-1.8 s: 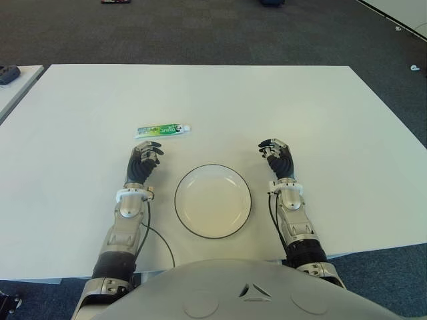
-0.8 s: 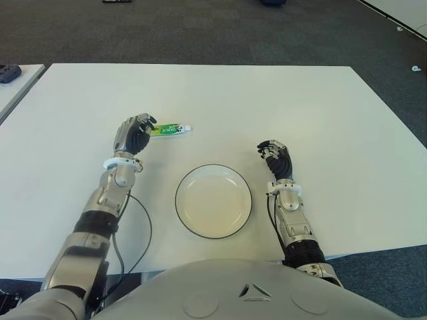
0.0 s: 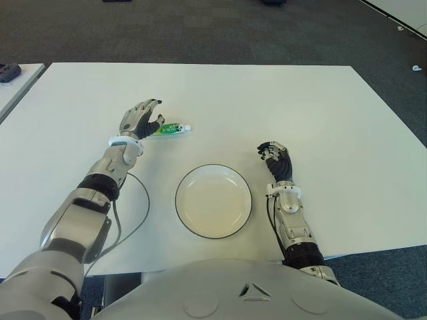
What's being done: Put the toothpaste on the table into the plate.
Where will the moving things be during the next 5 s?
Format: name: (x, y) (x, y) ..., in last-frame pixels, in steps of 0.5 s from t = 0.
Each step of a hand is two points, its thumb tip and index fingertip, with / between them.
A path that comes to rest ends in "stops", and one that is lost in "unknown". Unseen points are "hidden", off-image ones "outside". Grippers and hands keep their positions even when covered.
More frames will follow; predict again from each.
green and white toothpaste tube: (162, 131) (162, 131) (162, 131) (162, 131) (159, 132) (153, 131) (147, 130) (145, 129) stops
left robot hand: (161, 115)/(161, 101) (172, 125)/(171, 109) (172, 135)/(173, 118) (171, 143)/(174, 126) (166, 143)/(171, 127) (161, 143)/(165, 126) (156, 140)/(156, 124) (152, 137)/(152, 122) (149, 134)/(148, 120) (147, 132)/(146, 119) (145, 131)/(144, 118)

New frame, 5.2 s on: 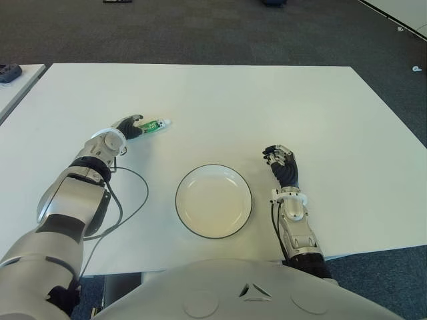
left robot hand: (143, 131)/(143, 117) (146, 132)/(145, 119) (147, 137)/(148, 124) (145, 140)/(148, 126) (143, 142)/(147, 127) (143, 142)/(147, 127) (142, 142)/(147, 127) (139, 140)/(146, 126) (139, 137)/(145, 124) stops
right robot hand: (268, 161)/(262, 153) (269, 161)/(263, 153) (269, 161)/(263, 153) (270, 161)/(264, 153) (271, 161)/(266, 153) (274, 162)/(268, 153) (275, 161)/(270, 152) (277, 161)/(271, 151) stops

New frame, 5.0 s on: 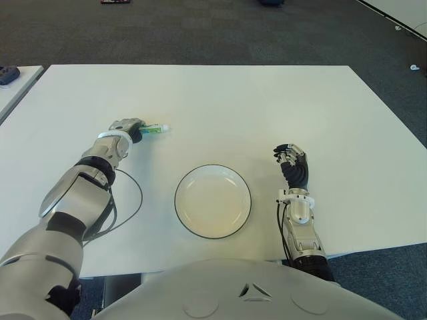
green and white toothpaste tube: (141, 131) (141, 131) (142, 133) (146, 138) (146, 139) (145, 140) (145, 140) (145, 139) (142, 139) stops
left robot hand: (139, 136)/(145, 124) (139, 136)/(144, 124) (142, 132)/(148, 123) (148, 125)/(154, 120) (155, 119)/(162, 114) (166, 119)/(175, 114) (164, 123)/(169, 122) (152, 134)/(155, 126) (148, 138)/(149, 124) (145, 137)/(146, 124) (145, 139)/(143, 127)

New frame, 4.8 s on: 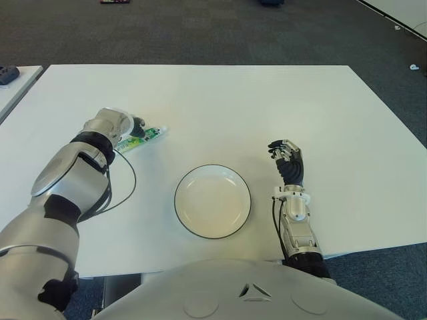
green and white toothpaste tube: (139, 139) (139, 140) (137, 148) (136, 152) (139, 151) (140, 150) (140, 149) stops
left robot hand: (144, 137)/(144, 125) (147, 143)/(139, 131) (151, 145)/(136, 137) (153, 144)/(138, 139) (154, 140)/(145, 132) stops

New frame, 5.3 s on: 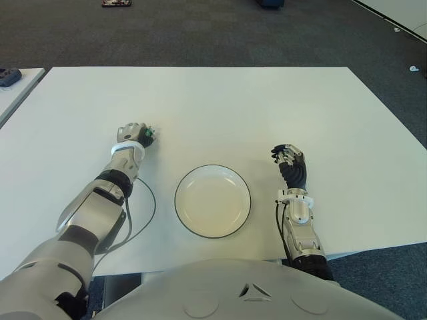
green and white toothpaste tube: (139, 146) (140, 145) (141, 143) (154, 144) (167, 148) (175, 152) (183, 169) (186, 181) (186, 194) (191, 197) (196, 199)
left robot hand: (154, 137)/(145, 130) (155, 136)/(146, 128) (155, 133)/(147, 127) (168, 134)/(160, 126) (183, 138)/(175, 128) (192, 143)/(186, 131) (203, 165)/(200, 151) (206, 180)/(205, 165) (207, 197)/(209, 180) (207, 203)/(215, 182) (207, 208)/(224, 180)

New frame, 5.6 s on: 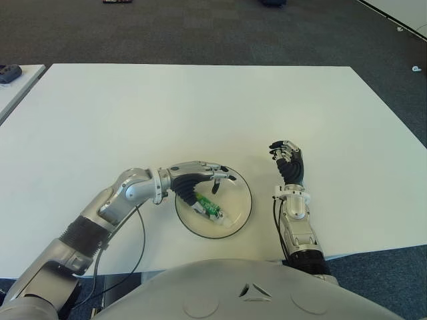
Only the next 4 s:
left robot hand: (207, 215)/(236, 179) (211, 214)/(235, 178) (214, 200)/(232, 160) (217, 179)/(225, 136) (196, 139)/(175, 100) (181, 135)/(152, 103) (174, 140)/(149, 114) (166, 141)/(151, 122) (161, 150)/(155, 131)

